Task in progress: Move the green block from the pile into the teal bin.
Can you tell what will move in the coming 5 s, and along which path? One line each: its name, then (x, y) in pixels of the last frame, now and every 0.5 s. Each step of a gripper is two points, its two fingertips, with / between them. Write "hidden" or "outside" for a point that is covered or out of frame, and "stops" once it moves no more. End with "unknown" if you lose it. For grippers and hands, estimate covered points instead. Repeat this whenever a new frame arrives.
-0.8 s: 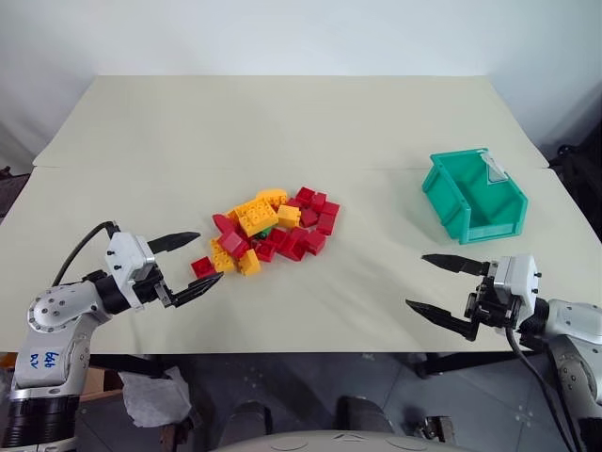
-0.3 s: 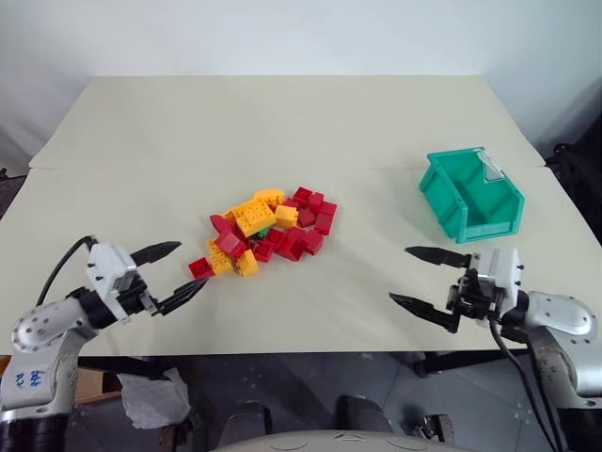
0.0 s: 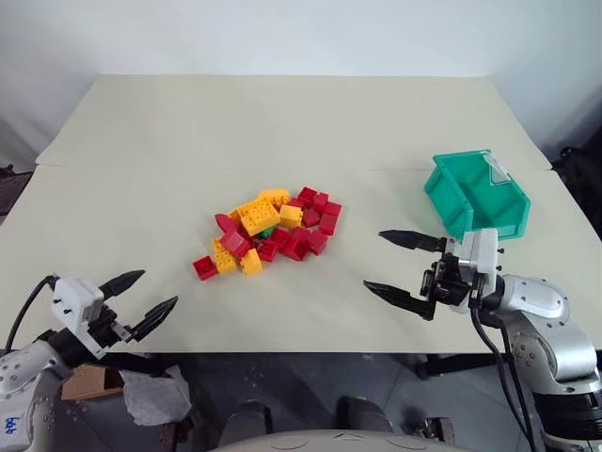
green block: (266, 229) (272, 228) (269, 227) (267, 225) (265, 226) (265, 225) (266, 224) (265, 222) (263, 220) (278, 212) (326, 228)
large yellow brick: (259, 218) (265, 216) (264, 214) (251, 204) (244, 203) stops
rounded yellow brick: (274, 198) (280, 198) (276, 197) (277, 186) (275, 183) stops
long yellow brick: (248, 209) (255, 208) (253, 207) (249, 184) (246, 179) stops
small yellow block: (236, 217) (243, 215) hidden (231, 189) (228, 189) hidden hidden hidden hidden hidden hidden
red block: (235, 244) (242, 242) hidden hidden (216, 219) hidden hidden hidden hidden hidden hidden
rounded red brick: (227, 224) (233, 222) hidden hidden (214, 206) hidden hidden hidden hidden hidden hidden
small yellow block: (221, 247) (227, 245) hidden hidden (198, 217) hidden hidden hidden hidden hidden hidden
yellow square block: (250, 262) (256, 261) (253, 262) (252, 262) (254, 273) stops
left gripper: (145, 271)/(178, 297) (199, 258)/(209, 270) (265, 237)/(268, 242) (257, 212)/(258, 216) (235, 236)/(235, 239) (242, 227)/(252, 238) (258, 207)/(279, 229) (265, 204)/(286, 225) (262, 206)/(278, 223) (276, 198)/(288, 217) (326, 209)/(333, 235)
right gripper: (378, 234)/(363, 282) (388, 243)/(373, 290) (407, 243)/(384, 288) (398, 239)/(375, 283) (392, 235)/(369, 279) (393, 234)/(370, 278) (395, 234)/(374, 277) (395, 235)/(372, 278) (395, 235)/(371, 277) (400, 236)/(374, 277) (418, 240)/(389, 280)

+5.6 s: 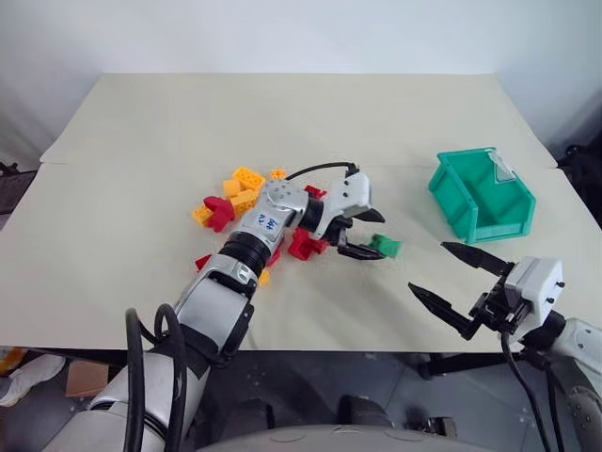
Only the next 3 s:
green block: (385, 247) (390, 242) (392, 242) (392, 244) (450, 205) (499, 169) hidden
rounded yellow brick: (278, 181) (269, 182) stops
long yellow brick: (249, 178) (240, 179) stops
small yellow block: (231, 188) hidden (224, 189) stops
rounded red brick: (217, 205) hidden (210, 206) stops
small yellow block: (202, 215) hidden (195, 217) stops
left gripper: (386, 221)/(387, 256) (302, 198)/(307, 240) (224, 233)/(239, 278) (227, 247)/(243, 293) (259, 227)/(279, 270) (276, 210)/(300, 248) (258, 212)/(281, 252)
right gripper: (440, 244)/(408, 283) (415, 227)/(394, 266) (394, 226)/(384, 263) (388, 231)/(383, 256) (451, 196)/(435, 213) (506, 161)/(480, 174) (498, 158)/(463, 180)

